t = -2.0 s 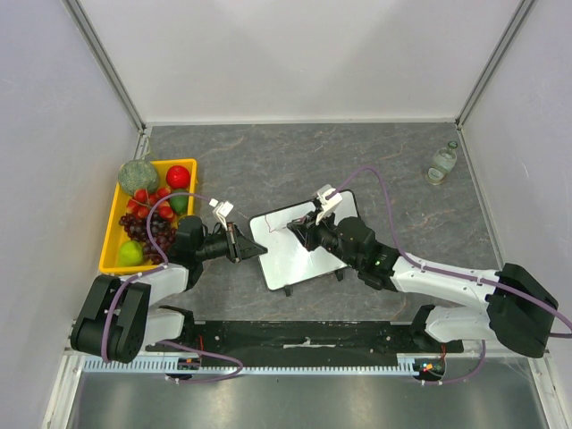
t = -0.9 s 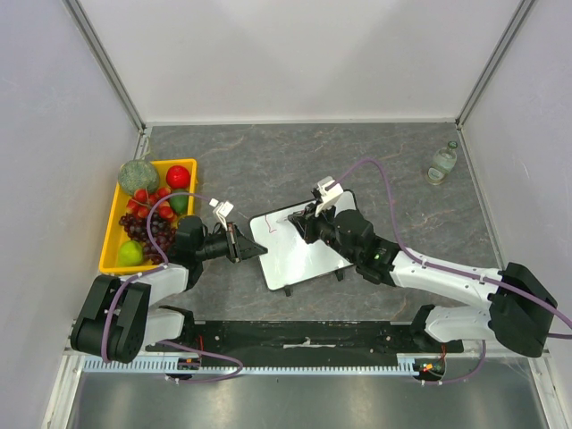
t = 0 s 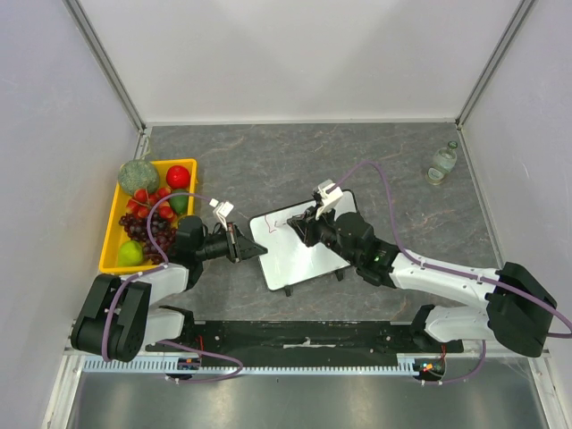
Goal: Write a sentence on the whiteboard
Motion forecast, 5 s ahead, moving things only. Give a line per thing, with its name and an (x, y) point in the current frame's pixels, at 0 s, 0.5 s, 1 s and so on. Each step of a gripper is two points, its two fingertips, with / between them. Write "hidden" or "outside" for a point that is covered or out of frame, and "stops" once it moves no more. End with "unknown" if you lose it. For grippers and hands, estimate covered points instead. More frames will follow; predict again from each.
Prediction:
robot's right gripper: (291, 218)/(293, 217) (296, 220)/(298, 219) (294, 214)/(295, 213) (292, 213)/(294, 212) (297, 209)/(299, 208) (295, 211)/(297, 210) (299, 216)/(300, 215) (301, 218)/(303, 218) (301, 216)/(303, 215) (299, 211)/(301, 210) (304, 207)/(306, 206)

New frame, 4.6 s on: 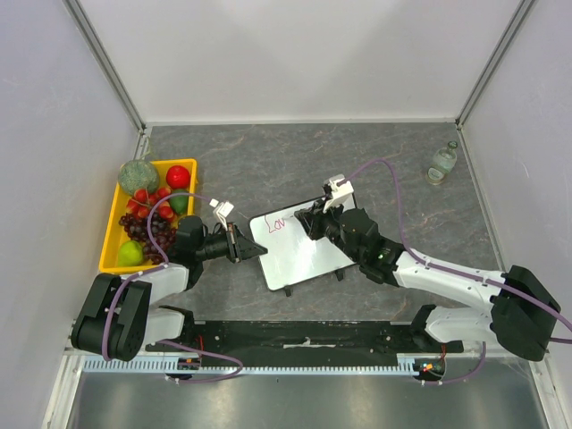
whiteboard marker: (299, 213) (302, 214) (304, 215) (305, 214) (306, 212) (304, 211) (303, 215) (305, 218) (309, 215) (312, 210) (313, 209)
robot's right gripper: (299, 211)/(300, 210) (304, 207)/(306, 206) (303, 214)/(304, 213) (304, 213)/(306, 213) (307, 211)/(309, 210) (304, 210)/(306, 209) (302, 213)/(303, 213) (305, 217)/(307, 216) (307, 215)/(309, 215) (313, 204)/(315, 203) (314, 203)/(316, 203)

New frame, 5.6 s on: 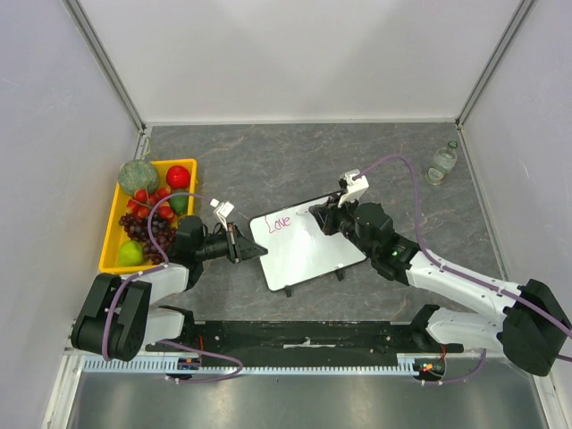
whiteboard marker: (314, 208) (315, 211) (316, 215) (316, 212) (316, 209) (318, 212) (319, 213) (318, 207) (322, 209) (323, 209) (325, 205)
robot's right gripper: (313, 206)/(315, 206) (315, 210)/(317, 210) (316, 214)/(318, 213) (314, 210)/(316, 209) (316, 207)/(318, 206) (319, 212)/(321, 211) (318, 212)/(320, 211) (318, 205)/(319, 204) (322, 208)/(324, 207) (323, 212)/(325, 211) (325, 202)/(327, 202)

